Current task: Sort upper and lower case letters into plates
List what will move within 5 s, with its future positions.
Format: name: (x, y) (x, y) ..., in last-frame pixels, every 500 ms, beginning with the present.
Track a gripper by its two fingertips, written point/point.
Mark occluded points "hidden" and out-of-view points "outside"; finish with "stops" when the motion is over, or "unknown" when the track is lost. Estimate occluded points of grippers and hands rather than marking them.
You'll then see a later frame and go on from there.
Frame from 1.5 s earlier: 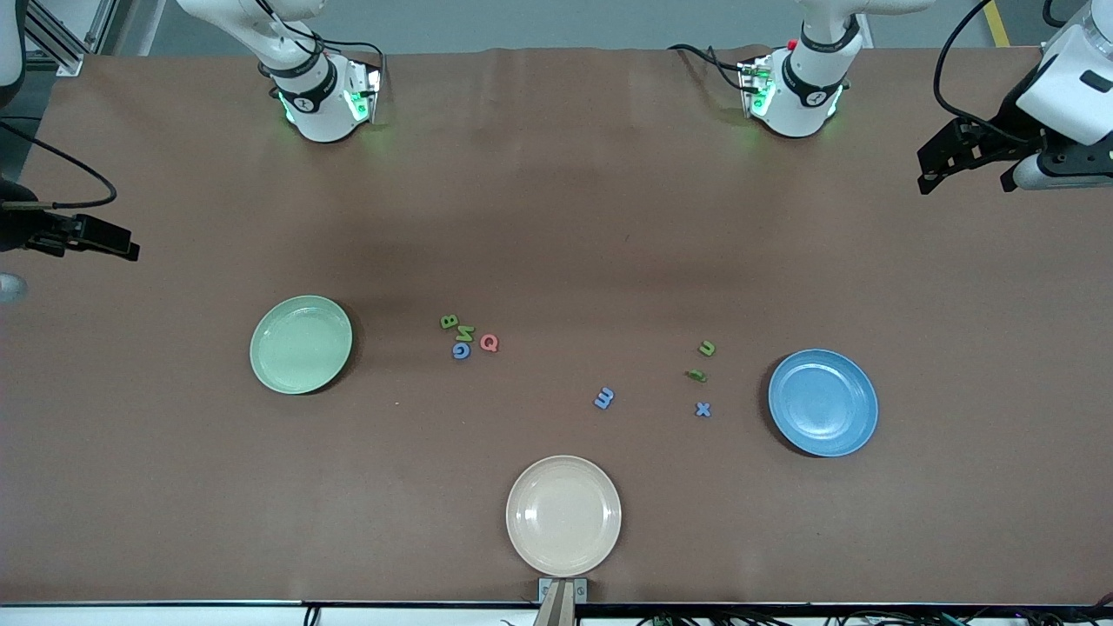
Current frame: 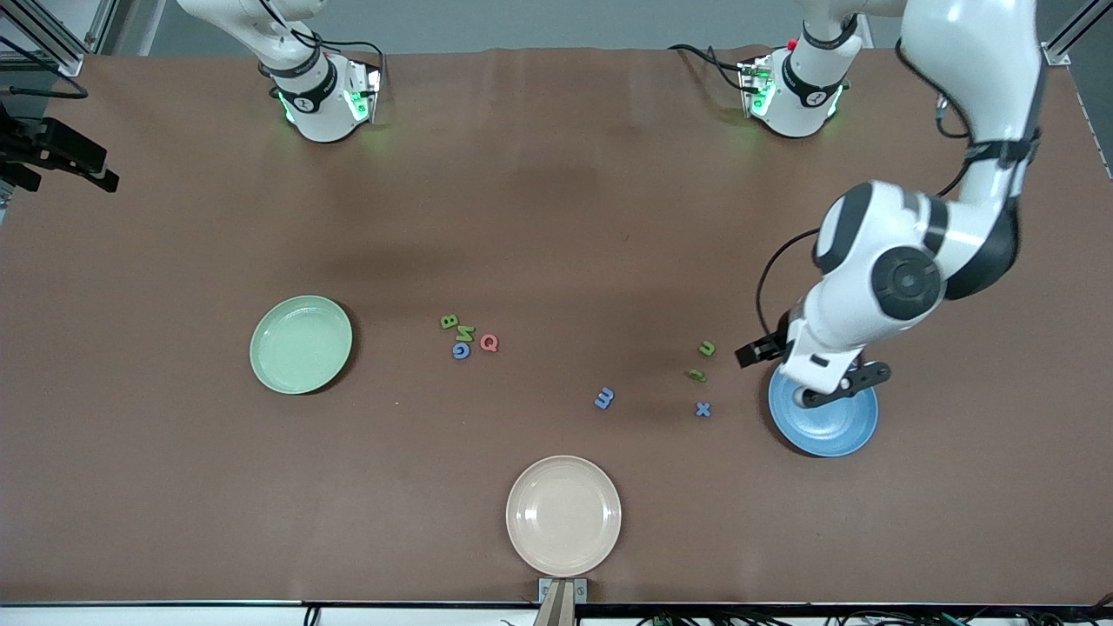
robot's left gripper: (747, 364)/(798, 347) (707, 390)/(737, 365) (692, 387)/(711, 364) (685, 388)/(700, 369) (688, 381)/(691, 377) (774, 394)/(778, 390) (803, 400)/(819, 387) (738, 409)/(769, 374) (697, 423)/(726, 389) (688, 425)/(715, 397) (694, 420)/(706, 408)
robot's right gripper: (45, 188)/(115, 189) (58, 212)/(126, 214) (157, 299)/(216, 306) (318, 335)/(369, 349) (408, 349)/(451, 363) (441, 343)/(475, 355) (447, 342)/(477, 352) (453, 343)/(480, 352) (456, 347)/(471, 352) (404, 353)/(420, 358) (301, 340)/(318, 341)

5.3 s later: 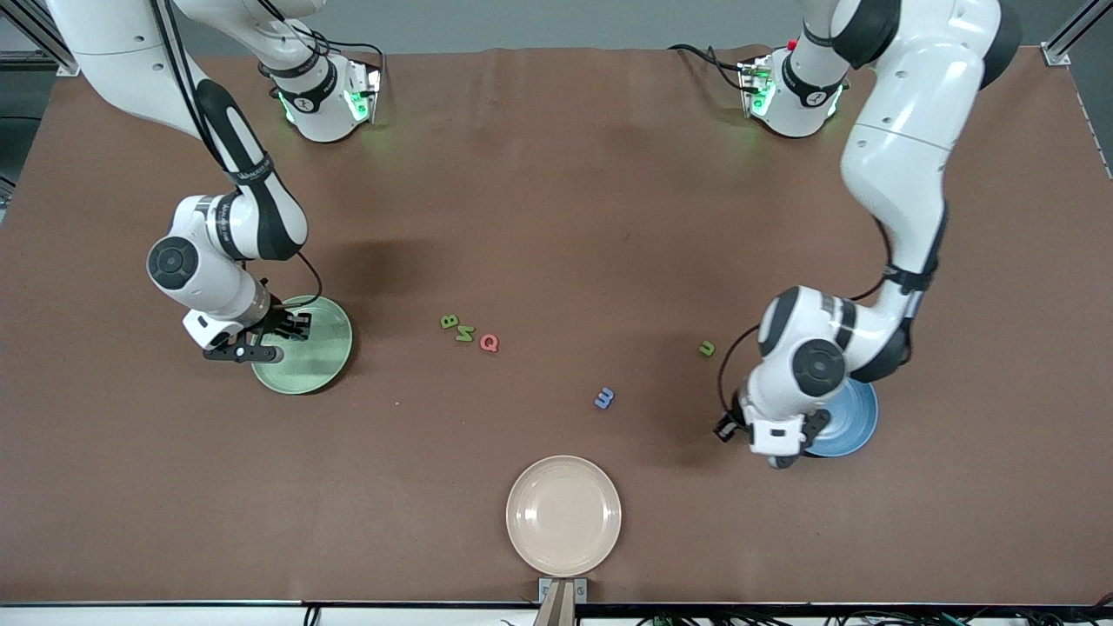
robot's left gripper: (719, 428)/(731, 417) (795, 405)/(810, 395) (777, 400)/(812, 377) (668, 391)/(705, 361) (599, 390)/(631, 357) (588, 410)/(619, 377) (590, 416)/(618, 383) (592, 410)/(614, 381) (601, 404)/(612, 388) (641, 410)/(652, 393) (720, 436)/(735, 420)
robot's right gripper: (292, 327)/(308, 327) (293, 319)/(321, 319) (344, 325)/(389, 332) (399, 322)/(441, 333) (406, 320)/(447, 331) (410, 316)/(449, 330) (434, 302)/(461, 327) (442, 307)/(455, 323) (443, 311)/(453, 322) (372, 320)/(385, 331) (315, 323)/(329, 331)

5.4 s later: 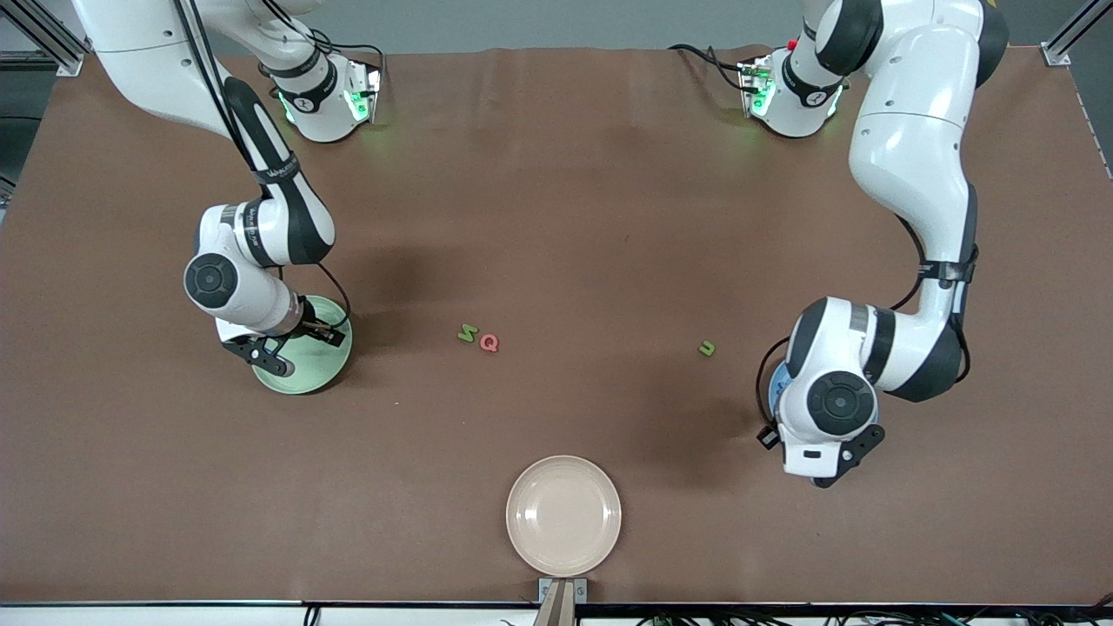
green letter u: (706, 348) (706, 348) (706, 348) (706, 348) (706, 348) hidden hidden hidden hidden hidden (817, 370)
robot's left gripper: (773, 430)/(789, 416) (811, 416)/(828, 403) (789, 420)/(829, 392) (706, 399)/(740, 367) (699, 383)/(728, 351) (696, 373)/(723, 343) (699, 361)/(717, 342) (710, 362)/(718, 353) (775, 374)/(786, 366) (804, 389)/(828, 376) (828, 369)/(886, 353)
robot's right gripper: (314, 318)/(339, 331) (313, 329)/(353, 349) (389, 338)/(430, 356) (423, 334)/(464, 350) (430, 332)/(470, 346) (438, 327)/(478, 341) (449, 322)/(486, 336) (459, 325)/(474, 330) (414, 329)/(429, 334) (310, 341)/(327, 342) (278, 345)/(295, 345)

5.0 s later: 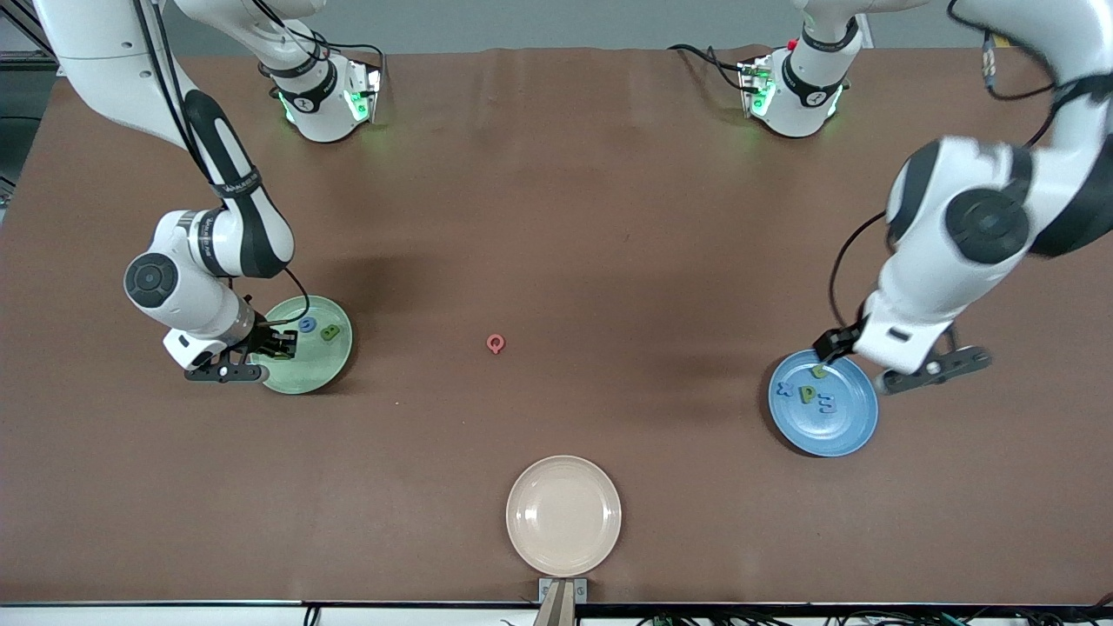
red letter Q: (496, 343) (496, 343) (496, 343) (496, 343) hidden (496, 343) (476, 349) (394, 358) (318, 356) stops
robot's left gripper: (824, 371)/(881, 355) (912, 296)/(989, 280) (938, 226)/(1020, 221) (916, 220)/(995, 217) (916, 222)/(995, 219) (915, 226)/(994, 223) (920, 225)/(999, 222) (915, 228)/(993, 225) (902, 227)/(981, 226) stops
robot's right gripper: (279, 345)/(295, 345) (272, 343)/(302, 344) (346, 335)/(389, 346) (444, 328)/(485, 342) (468, 335)/(507, 348) (483, 332)/(512, 341) (486, 337)/(502, 342) (382, 353)/(400, 354) (299, 347)/(316, 346) (296, 343)/(323, 342) (270, 338)/(316, 336)

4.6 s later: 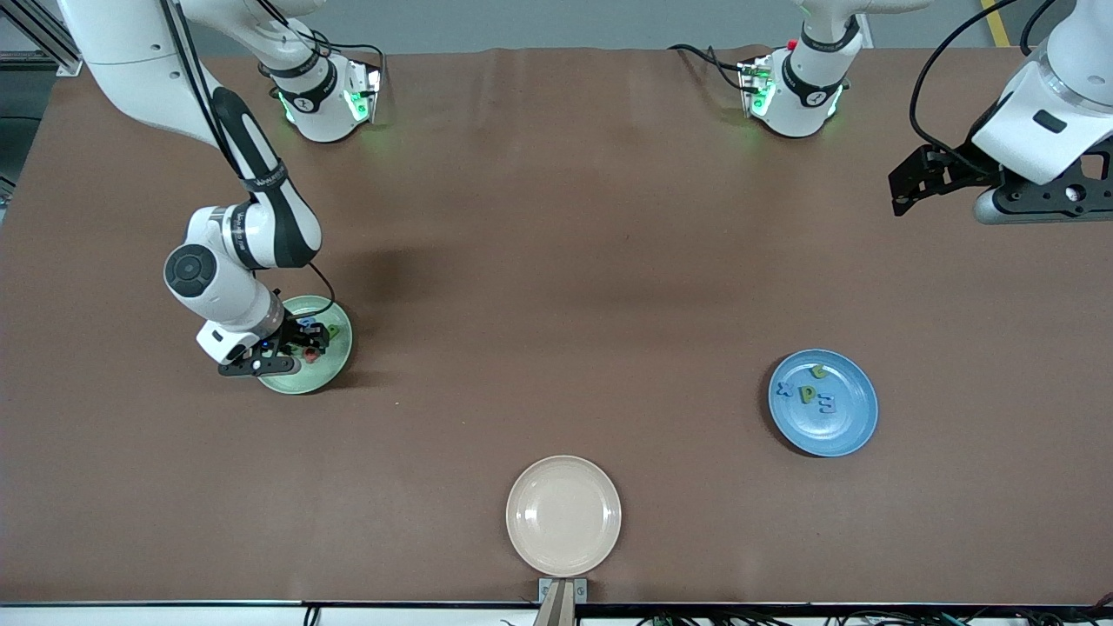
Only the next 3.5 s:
robot's left gripper: (900, 227)/(979, 226) (899, 227)/(977, 226) (898, 227)/(977, 226) (897, 226)/(976, 226) (893, 223)/(971, 221) (894, 223)/(972, 219) (929, 225)/(1007, 222) (938, 218)/(1017, 217)
robot's right gripper: (294, 344)/(324, 342) (264, 337)/(311, 335) (148, 319)/(203, 315) (76, 301)/(141, 298) (61, 280)/(127, 277) (33, 253)/(103, 250) (46, 221)/(116, 216) (19, 192)/(94, 187)

